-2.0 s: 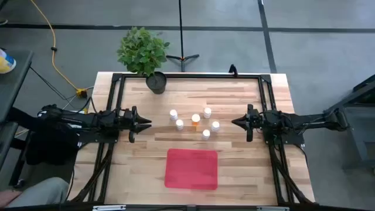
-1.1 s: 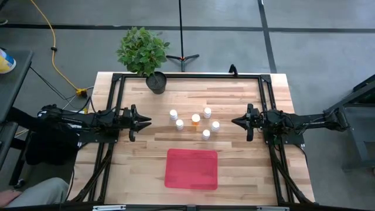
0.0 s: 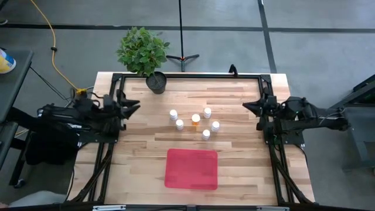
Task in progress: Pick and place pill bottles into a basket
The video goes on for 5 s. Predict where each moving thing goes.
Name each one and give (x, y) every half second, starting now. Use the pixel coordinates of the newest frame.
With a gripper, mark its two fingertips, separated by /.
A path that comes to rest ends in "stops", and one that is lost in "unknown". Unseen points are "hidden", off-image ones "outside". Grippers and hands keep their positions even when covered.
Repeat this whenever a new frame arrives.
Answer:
robot's left gripper: (139, 101)/(139, 106) (129, 86)/(130, 93) (132, 87)/(134, 94) stops
robot's right gripper: (242, 104)/(242, 104) (238, 97)/(238, 97) (238, 98)/(238, 98) (236, 99)/(236, 99) (231, 109)/(233, 100) (224, 117)/(226, 107) (220, 121)/(222, 111) (218, 124)/(220, 115) (216, 128)/(218, 119) (213, 126)/(216, 118) (213, 126)/(215, 117)

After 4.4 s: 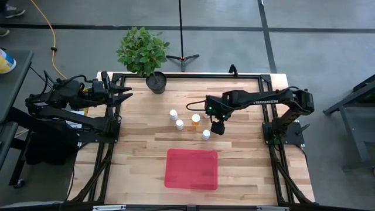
robot's right gripper: (214, 127)/(216, 118) (213, 126)/(215, 118) (213, 126)/(216, 118) (214, 127)/(217, 118) (213, 129)/(216, 121) (214, 128)/(216, 122) (214, 128)/(215, 123) (214, 129)/(215, 124) (216, 130)/(217, 125) (211, 125)/(213, 120) (203, 118)/(204, 112)

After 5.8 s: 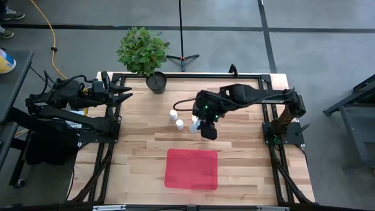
white pill bottle: (195, 127) (196, 138) (196, 147) hidden hidden hidden hidden hidden hidden hidden hidden
robot's right gripper: (198, 128)/(198, 122) (199, 140)/(199, 134) (196, 153)/(197, 147) (201, 155)/(202, 149) (205, 160)/(205, 154) (205, 162)/(205, 155) (199, 164)/(200, 158) (201, 164)/(203, 159) stops

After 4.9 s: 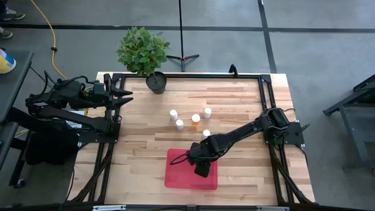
robot's right gripper: (203, 163)/(205, 158) (202, 162)/(204, 156) (200, 164)/(202, 159) (199, 164)/(202, 158) (199, 165)/(202, 157) (199, 166)/(203, 157) (200, 165)/(203, 156) (196, 164)/(200, 154) (183, 151)/(186, 140) (191, 134)/(196, 126) (201, 128)/(207, 120)

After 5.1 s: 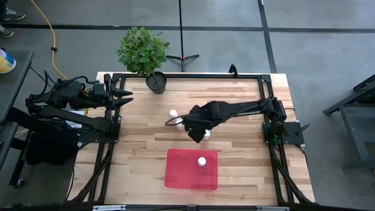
robot's right gripper: (201, 126)/(208, 119) (201, 113)/(208, 105) (202, 100)/(209, 92) (211, 106)/(216, 98) (226, 119)/(230, 112) (228, 128)/(231, 121) (226, 134)/(227, 126) (218, 133)/(219, 124) (209, 135)/(211, 126) (206, 134)/(207, 126) (205, 134)/(207, 126)

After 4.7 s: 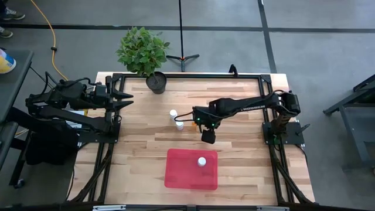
white pill bottle: hidden hidden hidden hidden hidden hidden hidden hidden (199, 128) (199, 128) (200, 137)
robot's right gripper: (205, 135)/(207, 126) (205, 134)/(207, 126) (205, 136)/(207, 128) (204, 137)/(206, 130) (205, 137)/(206, 132) (205, 137)/(206, 132) (206, 137)/(207, 133) (205, 136)/(206, 131) (202, 128)/(203, 123) (200, 127)/(201, 121) (202, 139)/(202, 133)

